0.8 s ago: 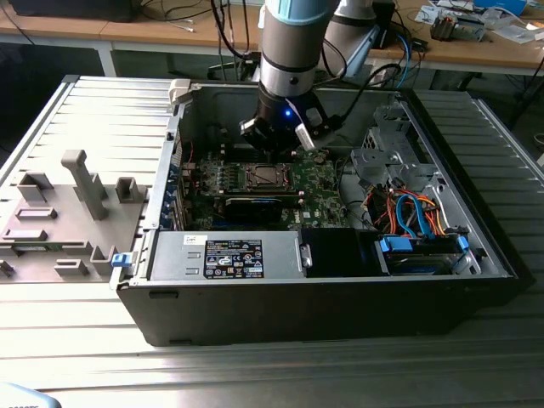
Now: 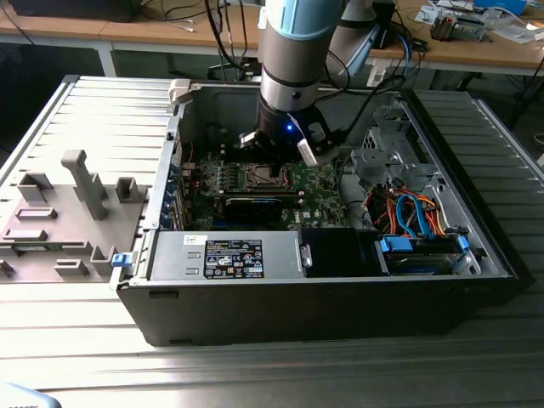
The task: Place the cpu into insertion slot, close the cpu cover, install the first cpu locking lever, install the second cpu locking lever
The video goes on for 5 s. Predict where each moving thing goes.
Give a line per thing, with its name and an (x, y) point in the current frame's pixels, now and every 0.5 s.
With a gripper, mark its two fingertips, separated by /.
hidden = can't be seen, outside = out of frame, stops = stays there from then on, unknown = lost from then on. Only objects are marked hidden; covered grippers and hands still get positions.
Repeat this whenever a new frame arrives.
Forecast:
metal CPU locking lever: (283, 178) (277, 180) (272, 182) (266, 185) stops
gripper: (275, 175)/(274, 175) (269, 181)/(268, 181) (257, 184)/(256, 184) (248, 188)/(248, 188) (245, 191)/(244, 191) (244, 190)/(244, 190) (244, 189)/(244, 189) (244, 189)/(244, 189) (244, 189)/(244, 190) (247, 187)/(247, 187) (257, 184)/(256, 184)

